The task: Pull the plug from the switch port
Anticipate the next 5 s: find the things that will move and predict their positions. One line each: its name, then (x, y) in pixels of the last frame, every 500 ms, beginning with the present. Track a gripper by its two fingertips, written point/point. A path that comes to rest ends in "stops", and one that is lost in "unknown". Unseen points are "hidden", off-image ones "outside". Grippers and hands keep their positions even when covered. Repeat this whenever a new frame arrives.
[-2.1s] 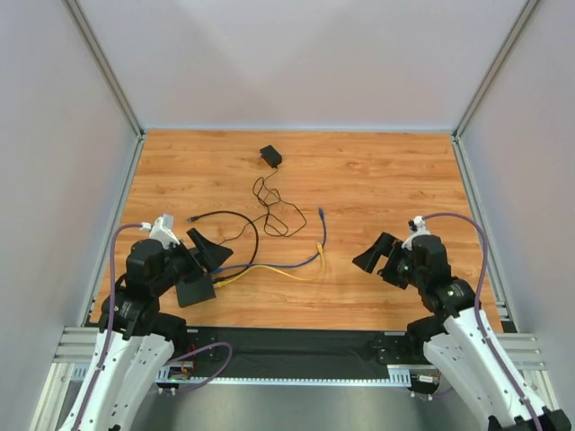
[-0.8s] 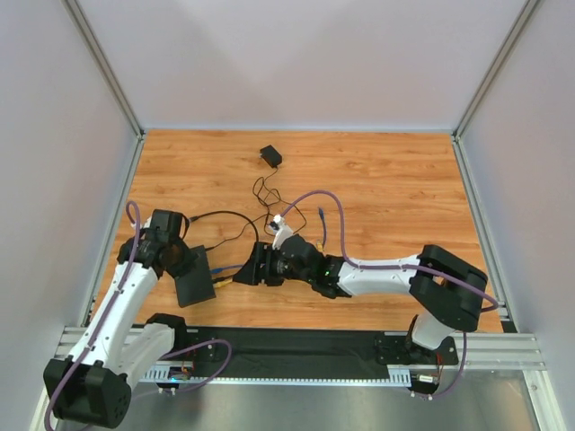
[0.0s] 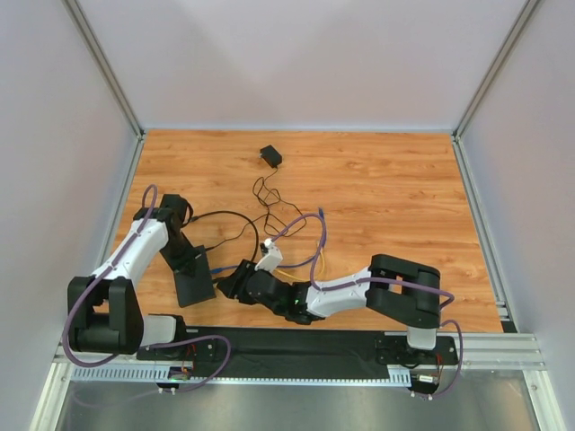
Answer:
yellow ethernet cable: (280, 271) (280, 272) (281, 274) (284, 275) (286, 277) (288, 279) (288, 281) stops
robot's left gripper: (192, 275)/(192, 275) (194, 280)/(194, 280) (193, 283)/(193, 283) (195, 284)/(195, 284) stops

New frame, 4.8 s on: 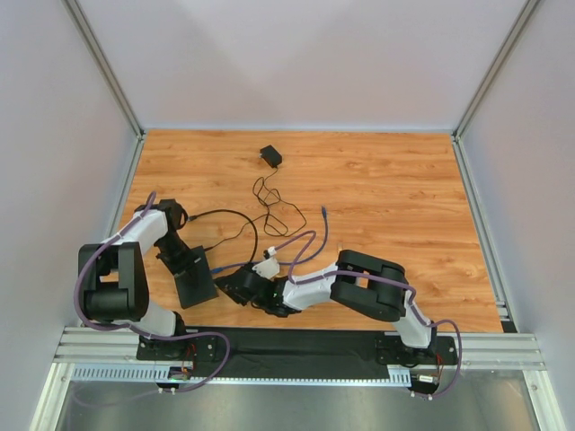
yellow ethernet cable: (292, 282) (294, 281) (306, 270) (348, 230) (405, 186) hidden hidden hidden (401, 229) (401, 246) (392, 238)
robot's left gripper: (196, 286)/(196, 286) (197, 287)/(197, 287) (194, 287)/(194, 287) (187, 284)/(188, 283) (178, 269)/(196, 254) (192, 250)/(210, 240) (197, 248)/(214, 239) (191, 244)/(210, 235) stops
robot's right gripper: (221, 283)/(222, 284) (224, 280)/(226, 281) (240, 282)/(242, 283) (278, 251)/(280, 251) (346, 204)/(348, 204) (353, 191)/(354, 192) (367, 233)/(372, 236) (371, 240)/(389, 247) (360, 241)/(376, 249) (340, 237)/(348, 252) (358, 191)/(352, 223)

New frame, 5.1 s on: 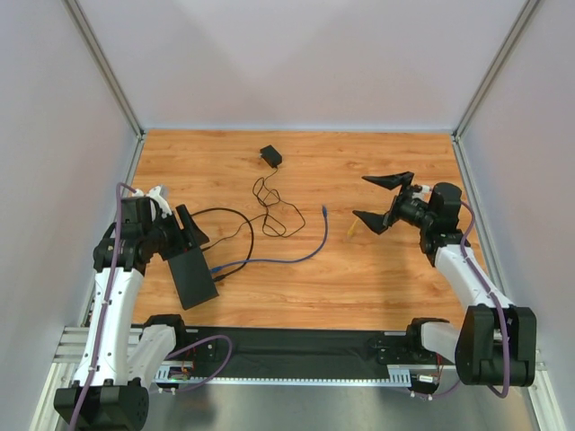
yellow ethernet cable: (390, 235) (389, 258) stops
robot's left gripper: (189, 246)/(207, 238) (189, 247)/(208, 239) (191, 252)/(208, 242) (185, 263)/(197, 251) (181, 264)/(192, 254) (183, 268)/(193, 259) stops
robot's right gripper: (362, 178)/(353, 210) (378, 164)/(381, 190) (332, 242)/(352, 251) (253, 270)/(269, 272) (224, 272)/(234, 273) (221, 277)/(230, 279) (219, 279)/(226, 281) (218, 279)/(223, 282) (216, 279)/(221, 282) stops

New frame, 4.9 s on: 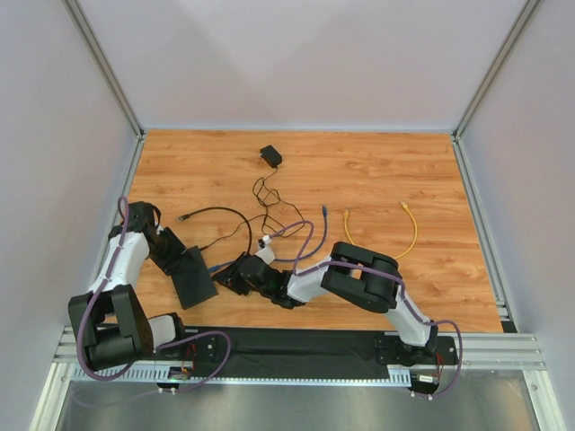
black ethernet cable: (249, 225) (248, 225) (248, 224) (248, 224) (248, 224) (252, 221) (254, 221) (258, 227) (280, 228) (289, 228) (279, 234)
blue ethernet cable: (287, 260) (287, 260) (287, 262) (287, 262) (287, 261) (287, 261) (286, 259) (283, 253) (280, 242) (280, 242) (280, 251)
robot's left gripper: (184, 269)/(193, 260) (185, 270)/(193, 261) (185, 273)/(192, 266) (188, 272)/(188, 272) (187, 273)/(187, 273) (184, 275)/(184, 275) (180, 275)/(180, 275) (176, 254)/(184, 247) (186, 248)/(195, 241) stops
robot's right gripper: (215, 276)/(219, 279) (216, 276)/(218, 278) (218, 274)/(219, 275) (219, 274)/(220, 275) (219, 273)/(220, 275) (229, 270)/(230, 271) (237, 278)/(238, 278) (256, 287)/(258, 288) (302, 275)/(303, 275) (311, 276)/(313, 277) (279, 309)/(290, 309)

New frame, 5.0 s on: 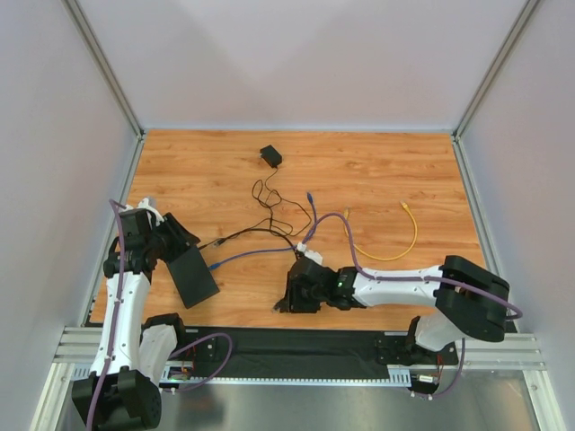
black ethernet cable: (279, 234) (279, 234) (279, 234) (279, 234) (279, 234) (279, 235) (295, 250) (318, 255) (357, 245) (402, 244) (408, 252)
robot's right gripper: (281, 310)/(290, 310) (298, 269)/(313, 268) (290, 261)/(302, 259) (294, 260)/(300, 259) (288, 257)/(288, 257) (279, 261)/(279, 261) (297, 272)/(297, 272) (319, 281)/(319, 281) (360, 253)/(360, 253) (405, 237)/(405, 238) (403, 254)/(403, 254)

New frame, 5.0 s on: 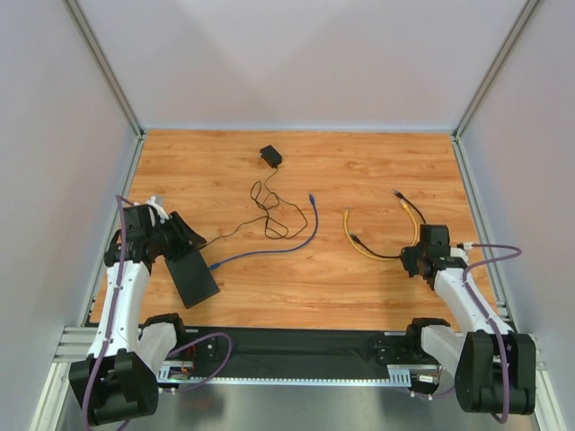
robot's left gripper: (197, 247)/(205, 240) (195, 245)/(203, 239) (188, 238)/(197, 232) (185, 247)/(194, 241) (184, 259)/(192, 252) (186, 261)/(193, 255) (181, 264)/(188, 257) (181, 267)/(187, 261) stops
robot's right gripper: (401, 257)/(401, 257) (396, 253)/(400, 262) (356, 233)/(372, 240) (260, 264)/(275, 260) (234, 269)/(249, 266) (223, 264)/(235, 265) (216, 262)/(225, 265) (213, 266)/(221, 271) (213, 266)/(219, 270) stops

